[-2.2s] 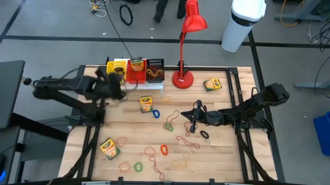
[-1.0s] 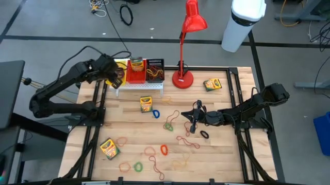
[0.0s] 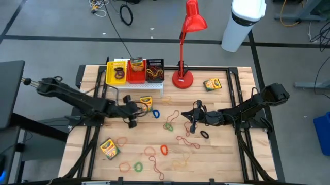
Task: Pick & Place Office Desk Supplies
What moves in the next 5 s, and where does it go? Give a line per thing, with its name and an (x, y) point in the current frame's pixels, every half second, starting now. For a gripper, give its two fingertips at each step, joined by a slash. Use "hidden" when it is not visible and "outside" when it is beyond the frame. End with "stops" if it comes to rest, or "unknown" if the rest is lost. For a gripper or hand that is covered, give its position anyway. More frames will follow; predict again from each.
yellow crayon box: (146, 104) (146, 104) (148, 111) (151, 121) (151, 122) (151, 122) (152, 122) (153, 122) (154, 122) (155, 125) (156, 126)
blue hair tie: (156, 114) (156, 114) (158, 115) (163, 117) (163, 117) (163, 117) (164, 117) (165, 118) (166, 118) (167, 119) (168, 120)
robot's left gripper: (142, 109)/(142, 113) (148, 107)/(149, 108) (150, 119)/(150, 119) (153, 122)/(153, 124) (144, 121)/(145, 128) (150, 123)/(154, 131) (150, 122)/(156, 132) (146, 119)/(153, 128) (150, 118)/(157, 127) (149, 122)/(156, 132) (152, 122)/(159, 132)

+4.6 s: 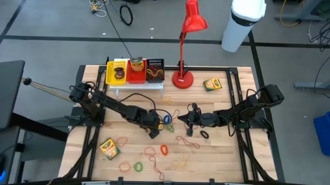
robot's left gripper: (150, 122)/(157, 132) (152, 122)/(159, 132) (154, 124)/(160, 135) (146, 120)/(148, 133) (134, 124)/(136, 135) (145, 125)/(146, 134) stops
robot's right gripper: (177, 118)/(178, 117) (177, 118)/(178, 117) (177, 118)/(178, 117) (175, 119)/(175, 118) (164, 119)/(164, 118) (161, 121)/(163, 119) (162, 122)/(163, 119) (167, 121)/(169, 119) (166, 121)/(168, 118) (164, 125)/(165, 122) (163, 124)/(163, 123)

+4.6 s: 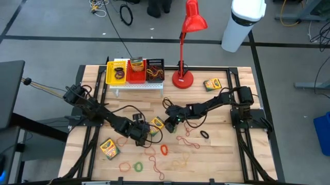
yellow crayon box: (155, 126) (154, 124) (154, 121) (152, 118) (150, 116) (150, 116) (151, 116) (151, 118) (150, 122) (150, 120) (151, 118)
robot's left gripper: (147, 126)/(147, 132) (146, 128)/(147, 133) (142, 115)/(142, 117) (138, 112)/(138, 112) (137, 112)/(138, 113) (137, 112)/(138, 113) (137, 112)/(138, 113) (137, 112)/(138, 113) (137, 112)/(138, 113) (137, 112)/(138, 113) (139, 108)/(139, 110)
robot's right gripper: (163, 125)/(165, 122) (163, 124)/(163, 123) (161, 116)/(161, 116) (156, 111)/(156, 111) (152, 112)/(152, 112) (155, 113)/(155, 113) (155, 113)/(155, 113) (155, 116)/(155, 116) (155, 118)/(155, 118) (155, 117)/(155, 116) (155, 112)/(156, 106)

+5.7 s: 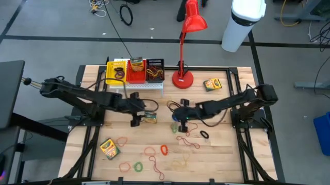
yellow crayon box: (151, 118) (151, 118) (151, 118) hidden hidden (136, 63) (138, 66) (139, 66) stops
robot's left gripper: (146, 107)/(147, 116) (152, 109)/(151, 119) (152, 112)/(151, 120) (149, 108)/(148, 112) (136, 76)/(136, 81) (134, 61)/(134, 65) (138, 63)/(138, 67) (139, 64)/(140, 68) (140, 65)/(141, 69) (140, 66)/(140, 70) (138, 62)/(139, 70)
robot's right gripper: (174, 117)/(174, 116) (175, 121)/(175, 121) (175, 124)/(175, 124) (176, 126)/(176, 125) stops

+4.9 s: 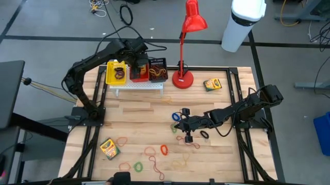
robot's left gripper: (139, 63)/(139, 70) (137, 60)/(137, 68) (140, 72)/(140, 73) (141, 74)/(141, 74) (141, 73)/(141, 73) (142, 72)/(142, 72) (142, 71)/(142, 71) (141, 69)/(141, 70) (148, 72)/(148, 72) (149, 87)/(149, 87) (144, 91)/(144, 91)
robot's right gripper: (174, 128)/(174, 127) (174, 128)/(174, 127) (174, 128)/(174, 127) (174, 128)/(174, 127) (174, 128)/(174, 127) (174, 128)/(174, 127) (174, 128)/(174, 127) (174, 128)/(174, 127) (172, 124)/(172, 123) (174, 95)/(174, 95) (170, 75)/(170, 75)

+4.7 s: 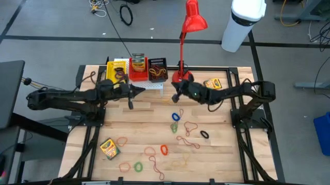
pink hair tie: (150, 152) (150, 152) (150, 152) (150, 152) (150, 152) (150, 152) (150, 152) (150, 152) (149, 151) (146, 139) (138, 102)
robot's left gripper: (145, 89)/(145, 89) (144, 90)/(144, 90) (144, 90)/(144, 90) (144, 91)/(144, 91) (147, 103)/(147, 103) (143, 122)/(143, 124) (146, 139)/(145, 143) (148, 150)/(146, 155) (145, 154)/(145, 154) (145, 141)/(145, 141) (137, 102)/(137, 102)
robot's right gripper: (172, 83)/(172, 83) (168, 76)/(168, 76) (166, 79)/(166, 78) (166, 80)/(166, 80) (172, 104)/(172, 104) (175, 119)/(175, 119) stops

